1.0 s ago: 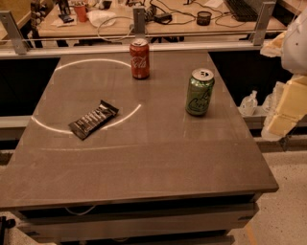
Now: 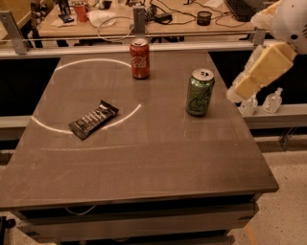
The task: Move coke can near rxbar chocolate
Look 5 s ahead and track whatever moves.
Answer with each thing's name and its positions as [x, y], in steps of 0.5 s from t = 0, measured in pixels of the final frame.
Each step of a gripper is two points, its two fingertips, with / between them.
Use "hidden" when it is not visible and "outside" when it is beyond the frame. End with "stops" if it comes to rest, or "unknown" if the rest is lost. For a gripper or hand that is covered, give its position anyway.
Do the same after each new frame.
robot gripper: [232, 97]/[253, 20] [204, 70]/[234, 4] [176, 51]/[205, 0] [157, 47]/[182, 0] [151, 52]/[173, 9] [152, 64]/[171, 22] [156, 71]/[173, 33] [153, 71]/[168, 36] [145, 69]/[159, 35] [140, 70]/[153, 37] [134, 71]/[147, 39]

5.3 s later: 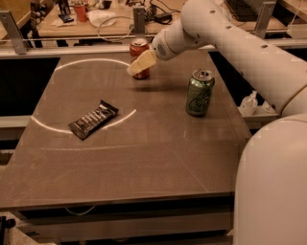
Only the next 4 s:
red coke can: [140, 59] [140, 58] [139, 57] [139, 55] [133, 56] [122, 65] [117, 75] [113, 85] [112, 89]
robot gripper: [130, 71]/[142, 40] [131, 67]/[140, 43] [131, 63]/[139, 47] [132, 59]/[137, 48] [125, 60]/[131, 48] [114, 70]/[122, 56] [108, 80]/[116, 66] [105, 91]/[113, 76] [104, 95]/[112, 80]

